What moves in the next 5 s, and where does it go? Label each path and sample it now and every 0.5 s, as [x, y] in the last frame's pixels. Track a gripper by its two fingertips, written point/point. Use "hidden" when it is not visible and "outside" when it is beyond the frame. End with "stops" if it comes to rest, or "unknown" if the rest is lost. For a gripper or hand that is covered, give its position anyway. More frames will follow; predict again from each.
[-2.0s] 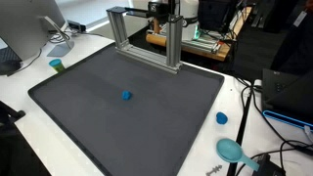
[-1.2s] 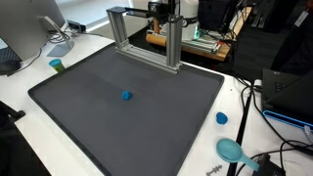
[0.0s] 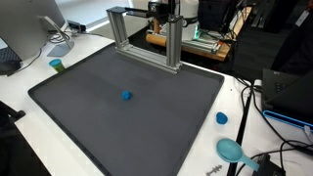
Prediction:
gripper: outside outside outside/[162, 0] outside/[162, 2] [147, 1]/[163, 4] [149, 6]/[163, 9] [150, 8]/[161, 10] [150, 8]/[161, 10] [150, 8]/[163, 10] [150, 9]/[160, 11] [148, 7]/[165, 10]

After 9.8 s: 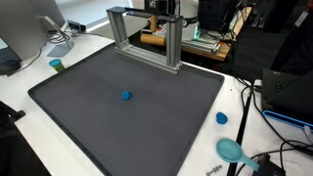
wooden roller with black grip block: [154, 24] [140, 16] [132, 25] [121, 35] [118, 46] [117, 60] [119, 67] [125, 74] stops
gripper: [148, 5]/[158, 6] outside outside [108, 12]/[117, 16] [108, 18]/[116, 22] [108, 42]/[115, 46] [111, 48]/[118, 52] [120, 58]/[128, 62] [117, 53]/[126, 57] [117, 54]/[125, 59] [119, 57]/[126, 61]

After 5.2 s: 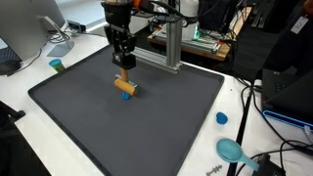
wooden roller with black grip block: [125, 74] [121, 75] [122, 76] [119, 79] [121, 78] stops
gripper: [119, 57]/[126, 61] [115, 56]/[123, 61] [116, 59]/[123, 63] [114, 62]/[121, 66] [116, 60]/[123, 64] [117, 61]/[123, 65] [117, 62]/[124, 66] [116, 62]/[123, 66] stops

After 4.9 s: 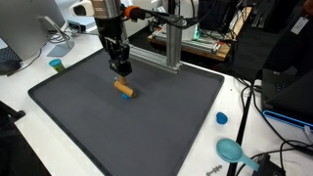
wooden roller with black grip block: [123, 79] [122, 80] [121, 81] [120, 82] [117, 86] [114, 86] [114, 80] [119, 81] [124, 82] stops
gripper: [115, 63]/[122, 68] [115, 64]/[122, 68] [114, 65]/[121, 69] [113, 66]/[120, 70] [111, 68]/[118, 72] [108, 71]/[115, 76] [108, 57]/[116, 61] [115, 63]/[123, 68] [116, 65]/[124, 70] [113, 67]/[120, 72] [113, 66]/[120, 71]

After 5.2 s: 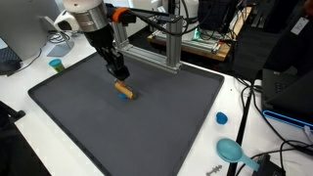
wooden roller with black grip block: [122, 82] [123, 82] [125, 81] [127, 79] [129, 78] [125, 81] [120, 84] [115, 88] [120, 75] [125, 61] [129, 50]
gripper: [113, 67]/[120, 72] [112, 66]/[119, 71] [112, 66]/[119, 71] [117, 64]/[123, 69] [116, 65]/[124, 70] [113, 62]/[122, 66] [110, 67]/[118, 72] [106, 71]/[113, 76] [100, 68]/[109, 72] [115, 39]/[126, 42] [119, 39]/[130, 41]

